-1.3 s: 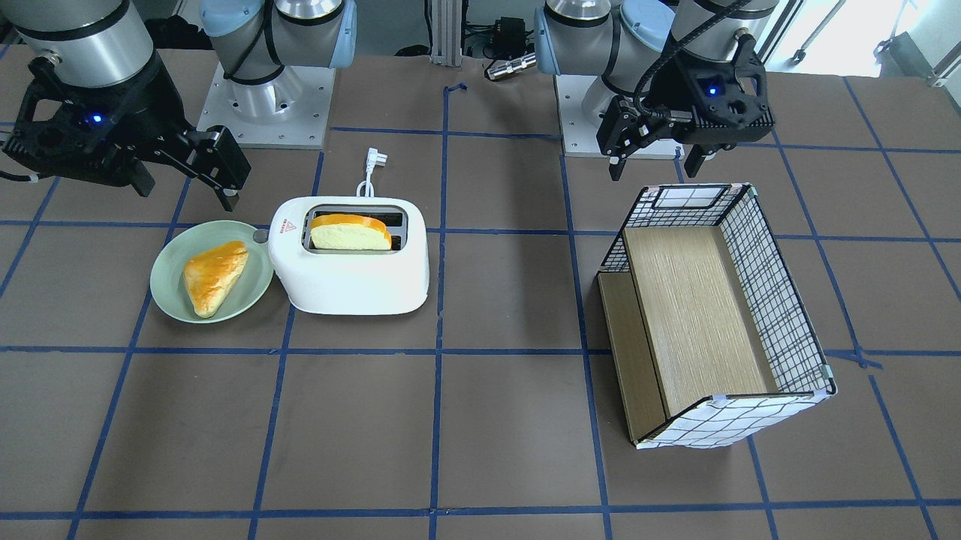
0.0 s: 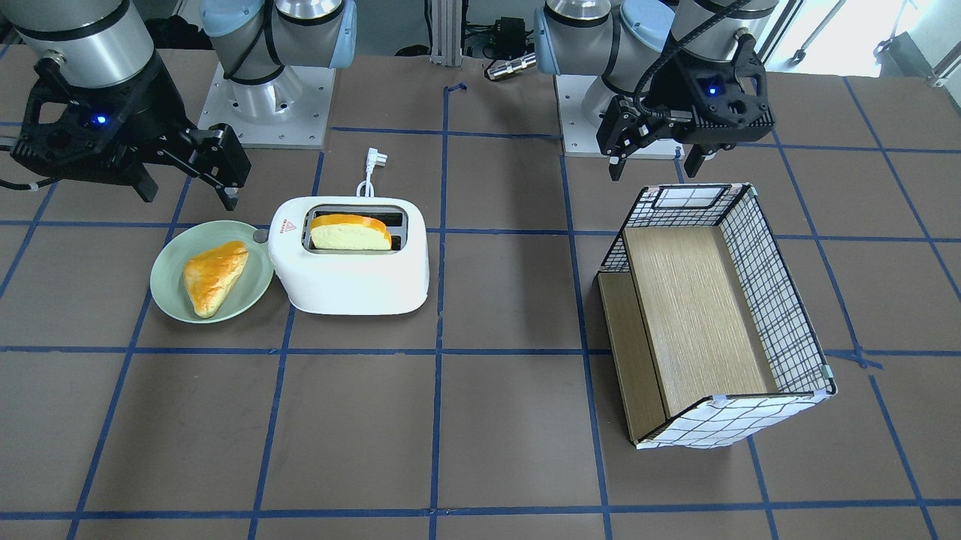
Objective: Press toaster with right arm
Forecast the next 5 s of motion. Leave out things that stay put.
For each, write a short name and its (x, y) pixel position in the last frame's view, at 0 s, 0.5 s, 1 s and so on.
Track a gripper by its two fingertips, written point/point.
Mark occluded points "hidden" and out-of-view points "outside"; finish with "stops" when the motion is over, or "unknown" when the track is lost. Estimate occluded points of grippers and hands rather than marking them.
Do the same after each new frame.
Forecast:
robot's right gripper: (231, 205)/(155, 196) (228, 204)/(157, 197) (214, 200)/(209, 199) (222, 201)/(222, 201) (225, 199)/(224, 199) (245, 207)/(245, 207) (249, 221)/(249, 221) (258, 225)/(258, 226) (258, 231)/(258, 231) (260, 239)/(260, 239) (263, 246)/(263, 246)

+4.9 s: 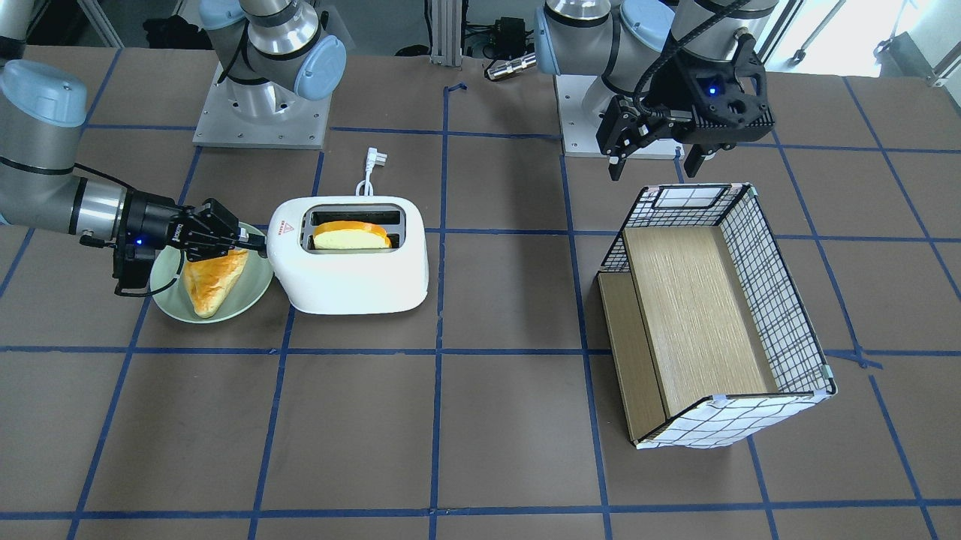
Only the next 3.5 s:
robot's right gripper: (263, 245)/(263, 245) (268, 249)/(268, 249) (258, 247)/(258, 247) (217, 233)/(217, 233) (196, 207)/(196, 207) (202, 208)/(197, 207) (203, 220)/(146, 207) (196, 218)/(133, 203)

